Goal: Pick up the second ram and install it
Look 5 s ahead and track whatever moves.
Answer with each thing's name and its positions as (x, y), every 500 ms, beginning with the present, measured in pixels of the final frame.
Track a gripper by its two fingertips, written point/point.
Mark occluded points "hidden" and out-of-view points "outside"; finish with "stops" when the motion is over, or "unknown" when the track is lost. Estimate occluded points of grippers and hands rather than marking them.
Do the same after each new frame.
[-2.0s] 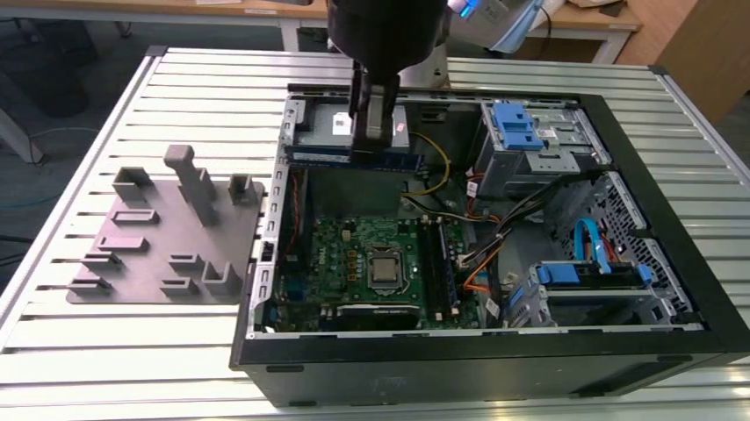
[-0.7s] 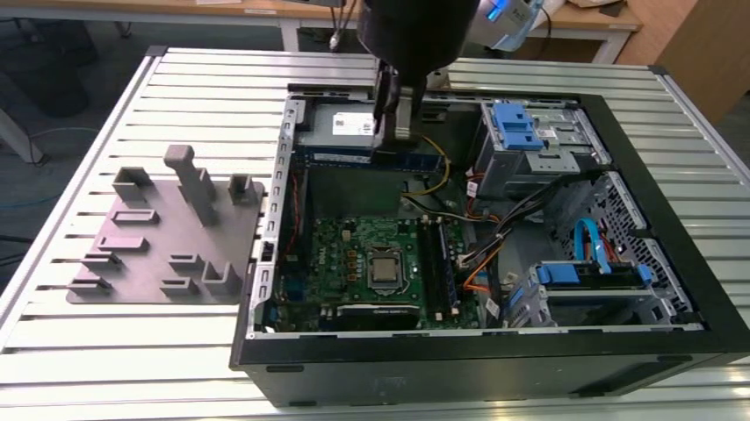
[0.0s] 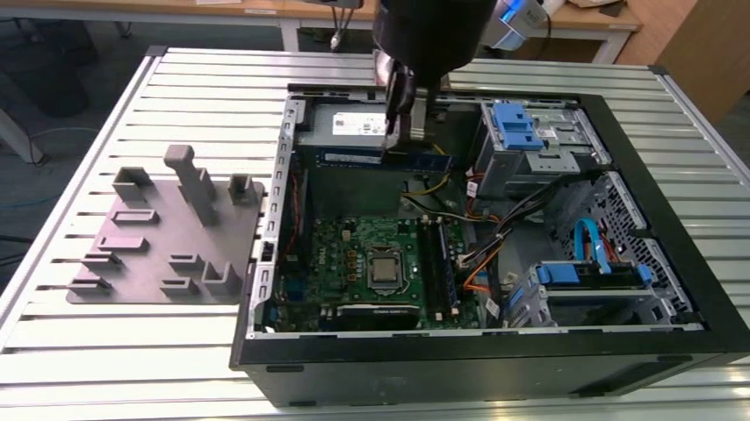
blue RAM stick: (383, 159) (390, 160) (396, 160) (403, 161) (407, 166) (409, 171) (408, 176) (408, 180) (407, 188) (406, 194) (405, 199)
gripper: (392, 162)/(392, 162) (398, 162)/(398, 163) (404, 163)/(405, 163) (410, 164)/(410, 164) (414, 169)/(414, 169) (416, 174)/(416, 175) (415, 175)/(415, 175) (413, 179)/(413, 180) (413, 188)/(413, 188) (412, 194)/(412, 195) (411, 200)/(411, 200)

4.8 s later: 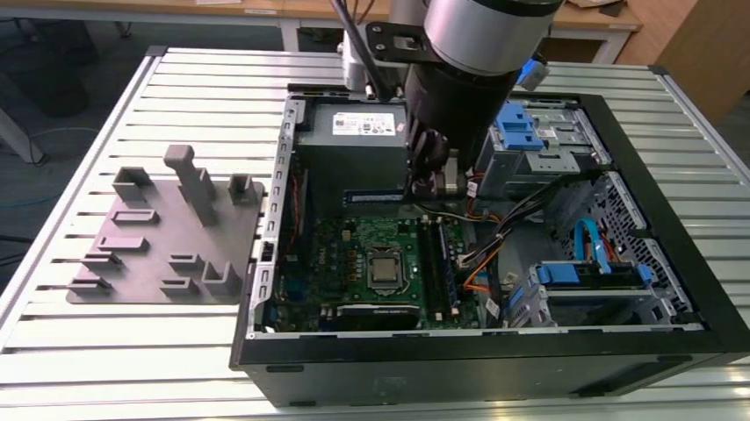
blue RAM stick: (405, 196) (405, 203) (405, 208) (405, 212) (405, 215) stops
gripper: (411, 198)/(411, 198) (410, 202)/(410, 203) (409, 206)/(409, 207) (409, 210)/(409, 211) (408, 215)/(408, 216) stops

